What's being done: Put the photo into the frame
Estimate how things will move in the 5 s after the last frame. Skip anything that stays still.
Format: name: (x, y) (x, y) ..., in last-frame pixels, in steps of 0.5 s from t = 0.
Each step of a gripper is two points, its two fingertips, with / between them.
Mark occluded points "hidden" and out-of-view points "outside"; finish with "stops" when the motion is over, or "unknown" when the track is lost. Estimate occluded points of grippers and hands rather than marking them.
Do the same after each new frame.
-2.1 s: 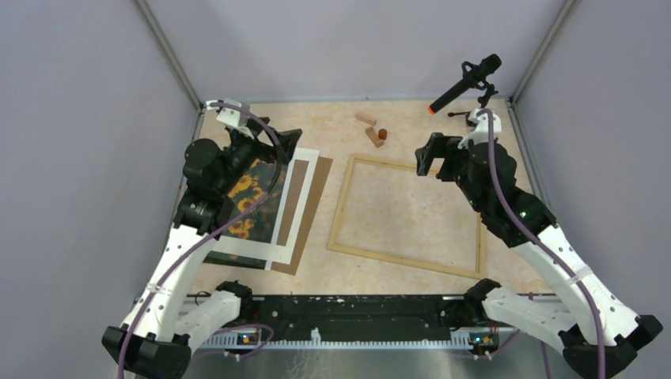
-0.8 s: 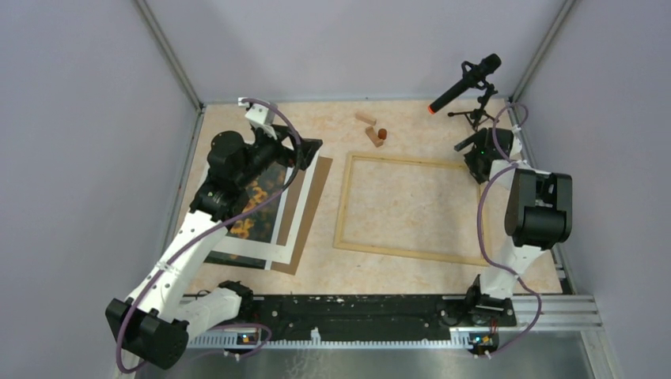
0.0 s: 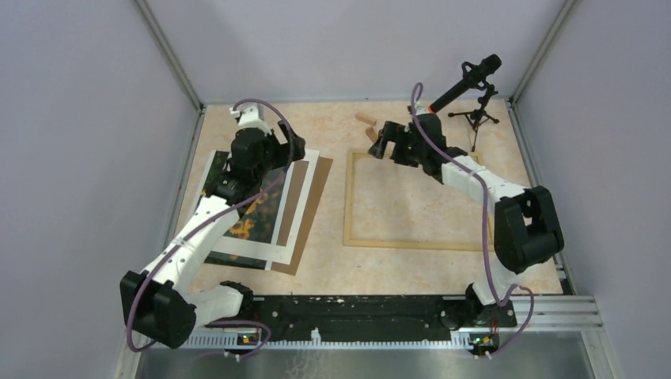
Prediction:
robot's left gripper: (274, 148)/(301, 139) (258, 203)/(279, 185) (258, 219)/(277, 200) (260, 216)/(277, 196) (261, 215)/(277, 195) stops
robot's right gripper: (372, 149)/(396, 155) (328, 145)/(344, 148) (311, 149)/(326, 151) (308, 154)/(321, 156) (305, 152)/(319, 155) (305, 148)/(319, 150) (304, 150)/(316, 154) (302, 154)/(312, 163) (306, 146)/(314, 162) (312, 139)/(315, 158) (316, 131)/(316, 152)

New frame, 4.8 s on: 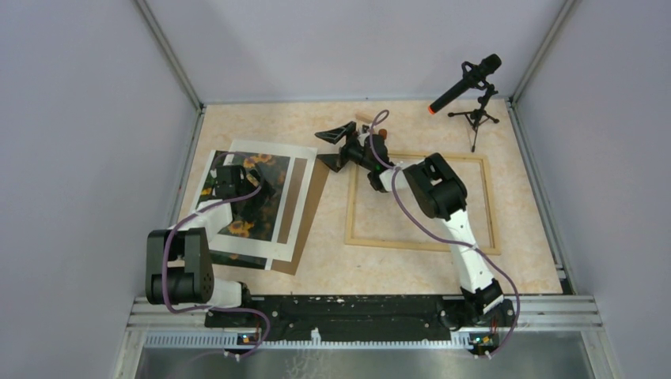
white mat border: (258, 198) (258, 198) (258, 198) (258, 198) (259, 198) (261, 198) (261, 198) (261, 198) (267, 201) (271, 204) (276, 207)
sunflower photo: (240, 208) (240, 208) (240, 208) (240, 208) (239, 208) (238, 208) (238, 208) (238, 208) (243, 210) (246, 213) (252, 218)
brown backing board: (270, 208) (270, 208) (270, 208) (270, 208) (270, 208) (270, 208) (270, 208) (270, 208) (275, 212) (279, 214) (284, 217)
clear glazing sheet: (264, 202) (264, 202) (264, 202) (264, 202) (265, 202) (266, 202) (266, 202) (266, 202) (271, 204) (275, 207) (280, 209)
robot's left gripper: (264, 211)/(280, 192) (264, 210)/(281, 191) (265, 210)/(281, 191) (276, 204)/(293, 186) (246, 190)/(268, 174) (224, 171)/(245, 156) (229, 175)/(250, 162) (231, 174)/(250, 158) (240, 177)/(255, 159) (242, 178)/(257, 160) (244, 185)/(258, 166)
robot's right gripper: (315, 134)/(316, 155) (318, 125)/(316, 146) (318, 131)/(320, 151) (322, 145)/(341, 153) (324, 158)/(344, 165) (323, 166)/(342, 173) (322, 162)/(341, 170) (319, 159)/(337, 169) (321, 163)/(338, 175) (323, 162)/(340, 176) (323, 161)/(343, 171)

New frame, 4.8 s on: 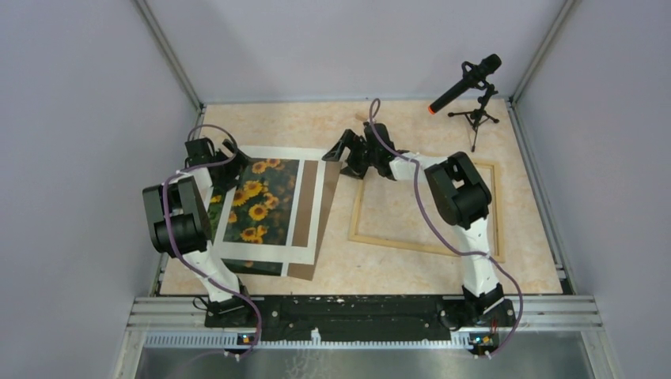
sunflower photo: (248, 215) (259, 225) stops
clear glazing sheet: (278, 207) (285, 214) (285, 214) (285, 214) (285, 214) (285, 214) (285, 214) (285, 214) (295, 211) (354, 196) (402, 190)
robot's left gripper: (242, 182)/(256, 163) (239, 207)/(255, 185) (263, 225)/(282, 206) (270, 223)/(286, 203) (270, 223)/(286, 203) (270, 223)/(286, 203) (270, 223)/(286, 203) (270, 223)/(286, 204) (258, 203)/(280, 190) (286, 175)/(305, 170) (326, 190)/(341, 187)
robot's right gripper: (322, 159)/(339, 171) (326, 176)/(350, 180) (324, 237)/(345, 244) (322, 246)/(341, 254) (318, 247)/(336, 256) (317, 247)/(334, 256) (314, 238)/(329, 247) (313, 223)/(323, 228) (322, 212)/(322, 212) (375, 186)/(376, 186) (412, 193)/(412, 193)

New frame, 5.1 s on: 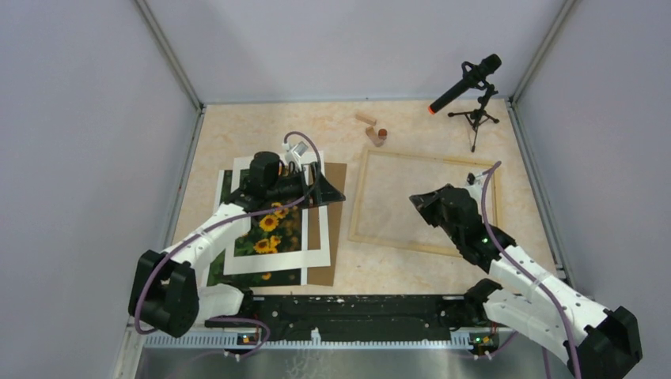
clear glazing sheet: (410, 194) (421, 191) (428, 190) (432, 192) (432, 197) (429, 201) stops
robot's left gripper: (330, 201)/(344, 196) (339, 238)/(352, 218) (368, 242)/(375, 216) (381, 226)/(382, 210) (387, 212)/(387, 212) (376, 214)/(376, 214) (345, 211)/(345, 211) (335, 216)/(335, 216) (332, 218)/(332, 218) (330, 218)/(330, 218) (336, 205)/(336, 205)
robot's right gripper: (414, 195)/(414, 195) (426, 184)/(426, 184) (426, 180)/(426, 180) (429, 181)/(429, 181) (436, 190)/(437, 192) (434, 204)/(460, 219) (425, 199)/(455, 209) (433, 167)/(452, 181) (429, 157)/(442, 166) (431, 161)/(436, 166) (449, 164)/(449, 164)

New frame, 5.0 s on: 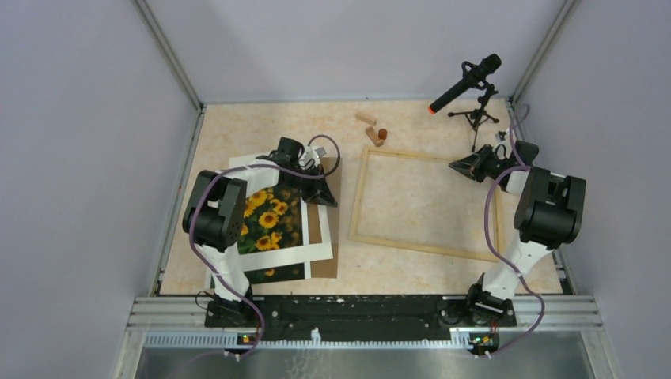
robot's left gripper: (337, 204)/(337, 204) (358, 194)/(358, 194) (370, 188)/(370, 188) (370, 189)/(370, 189) (371, 185)/(371, 185) (372, 184)/(372, 184) (373, 184)/(373, 184) stops
robot's right gripper: (451, 164)/(451, 164) (473, 158)/(473, 158) (481, 153)/(481, 153) (485, 157)/(485, 157) (492, 162)/(492, 162) (495, 163)/(495, 163) (496, 165)/(496, 165) (499, 161)/(499, 161) stops

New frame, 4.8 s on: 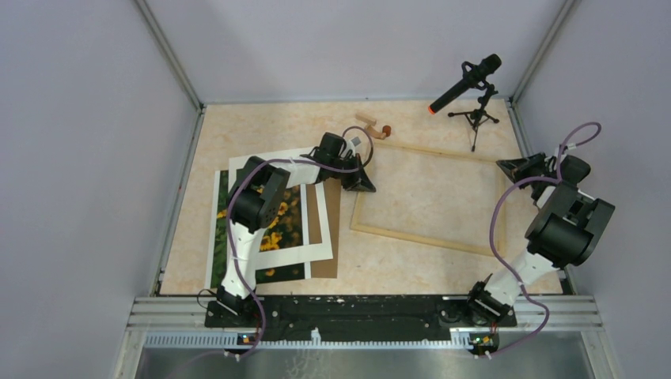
robot's left gripper: (375, 189)/(375, 189) (373, 191)/(374, 191) (372, 191)/(373, 190) (372, 191)/(375, 190) (373, 191)/(375, 190) (372, 190)/(374, 190) (371, 189)/(371, 189) (370, 189)/(373, 188) (357, 186)/(367, 182) (346, 178)/(360, 174) (349, 183)/(356, 180)
robot's right gripper: (500, 161)/(500, 161) (500, 162)/(500, 162) (500, 162)/(500, 162) (502, 162)/(502, 162) (502, 162)/(502, 162) (502, 162)/(502, 162) (500, 163)/(501, 163) (500, 162)/(500, 162) (497, 163)/(497, 163) (492, 167)/(492, 167) (484, 168)/(484, 168)

